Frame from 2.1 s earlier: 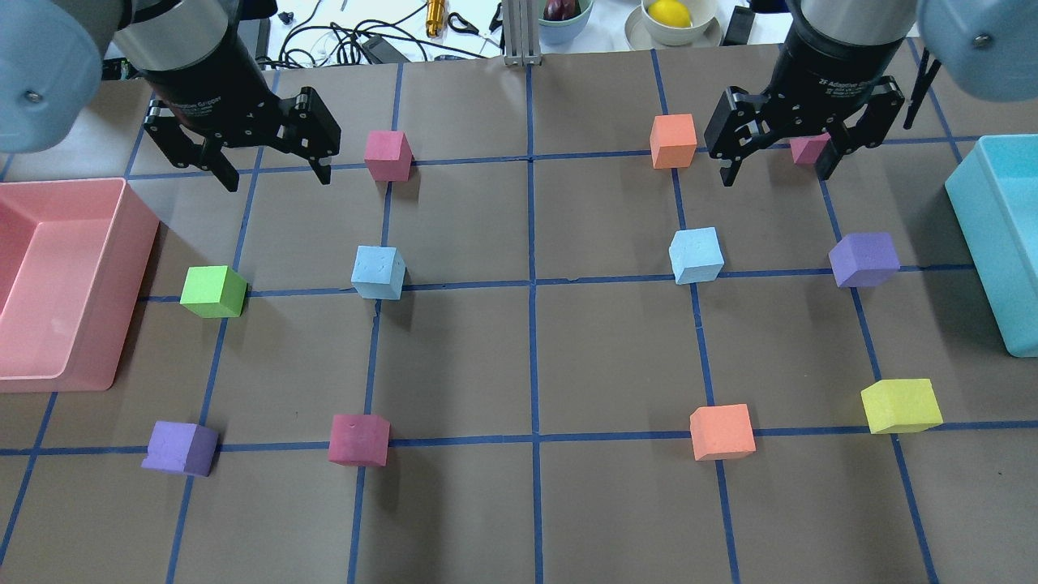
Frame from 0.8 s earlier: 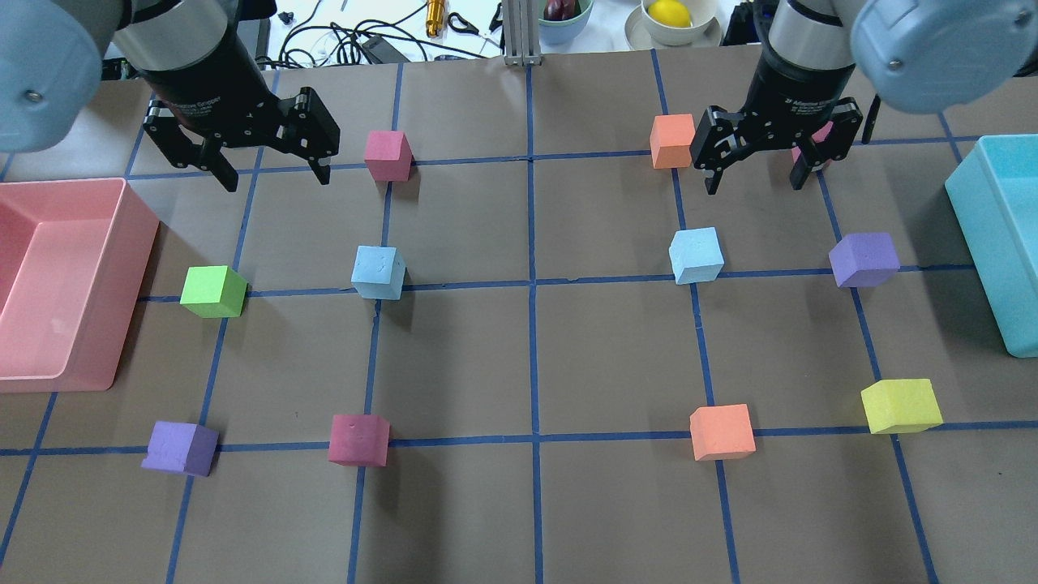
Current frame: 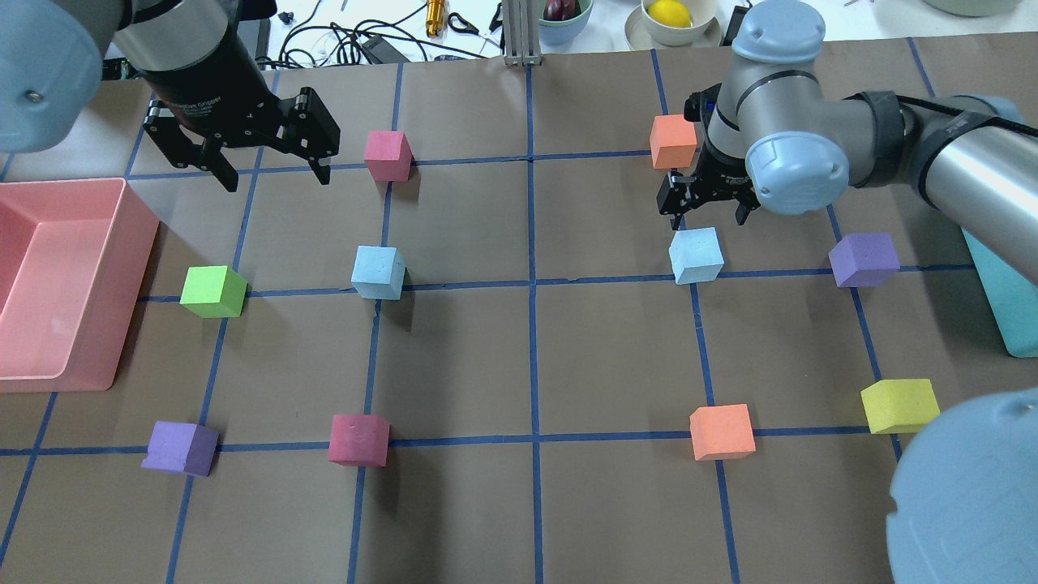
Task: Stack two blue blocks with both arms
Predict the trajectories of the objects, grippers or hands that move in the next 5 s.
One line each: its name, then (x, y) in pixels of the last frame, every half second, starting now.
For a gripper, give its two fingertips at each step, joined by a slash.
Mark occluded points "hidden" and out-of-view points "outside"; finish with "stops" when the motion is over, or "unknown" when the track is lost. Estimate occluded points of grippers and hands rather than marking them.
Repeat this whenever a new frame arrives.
light blue block: (696, 255) (696, 255) (697, 256) (693, 238) (647, 200) (579, 195) (548, 209) (539, 207) stops
robot's right gripper: (678, 222)/(738, 218) (673, 245)/(730, 241) (674, 251)/(723, 247) (682, 238)/(710, 236) (636, 193)/(664, 194) (564, 189)/(592, 190) (538, 204)/(565, 206) (529, 202)/(555, 204) (527, 203)/(554, 205) (520, 201)/(560, 204) (514, 193)/(568, 197)

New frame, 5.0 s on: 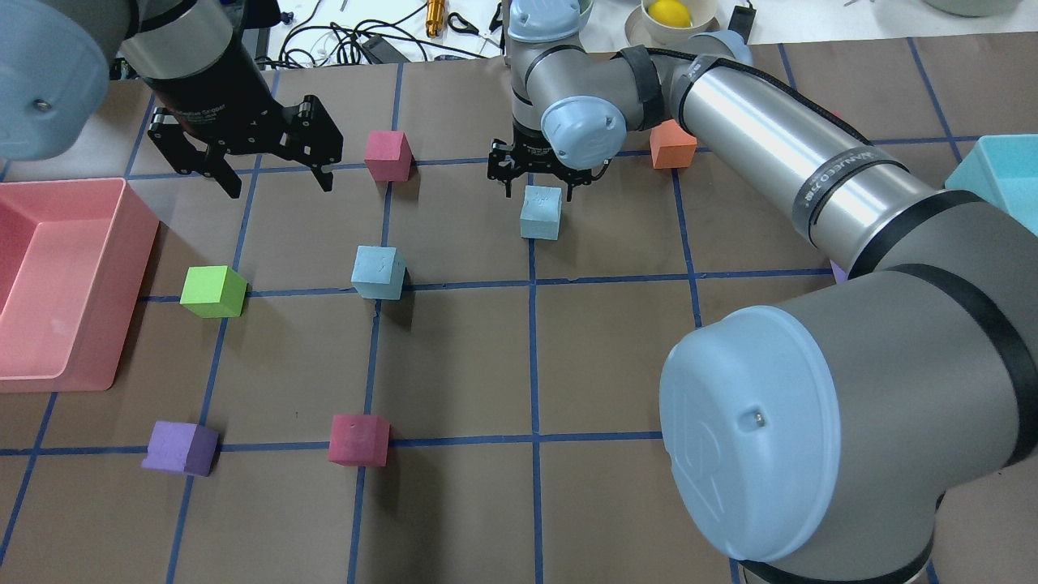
light blue block: (378, 273) (378, 273) (378, 273) (378, 273) (378, 273) (378, 273) (386, 256) (425, 227) (486, 195) (533, 175) (541, 182)
robot's left gripper: (242, 192)/(326, 185) (248, 196)/(330, 191) (287, 224)/(358, 220) (317, 255)/(379, 253) (337, 262)/(394, 260) (349, 270)/(401, 270) (362, 261)/(394, 261) (408, 211)/(438, 211) (476, 181)/(507, 179) (521, 171)/(551, 169) (523, 182)/(553, 181)
robot's right gripper: (515, 191)/(570, 195) (566, 151)/(626, 157) (653, 109)/(724, 113) (719, 129)/(801, 128) (722, 142)/(810, 143) (720, 150)/(809, 148) (722, 156)/(811, 154) stops

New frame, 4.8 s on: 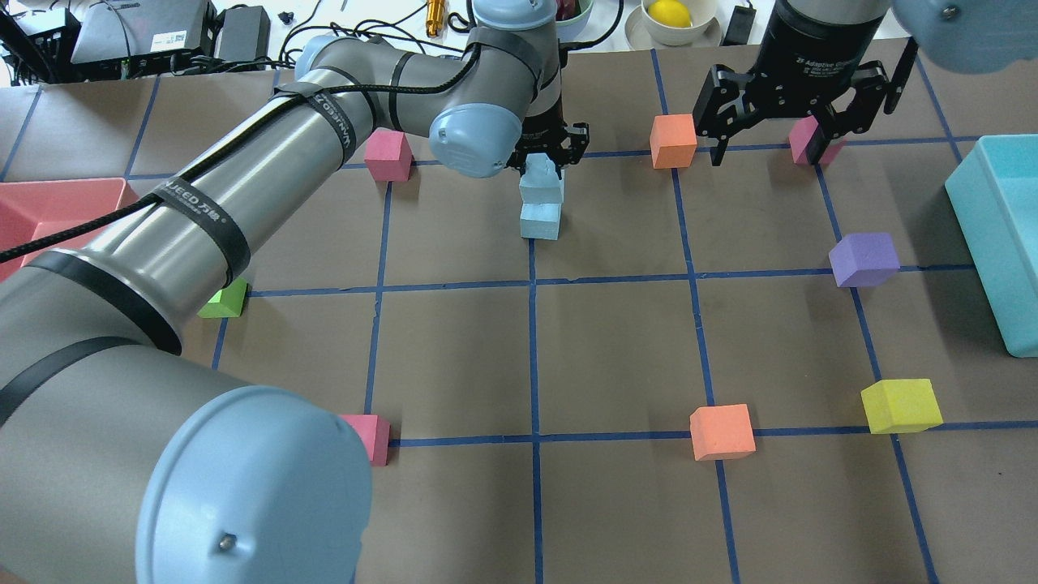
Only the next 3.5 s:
robot's left gripper: (525, 175)/(555, 173) (522, 186)/(554, 185) (510, 186)/(565, 184) (490, 171)/(552, 166) (425, 153)/(500, 140) (362, 214)/(442, 199) (279, 199)/(361, 188) (259, 181)/(342, 167)

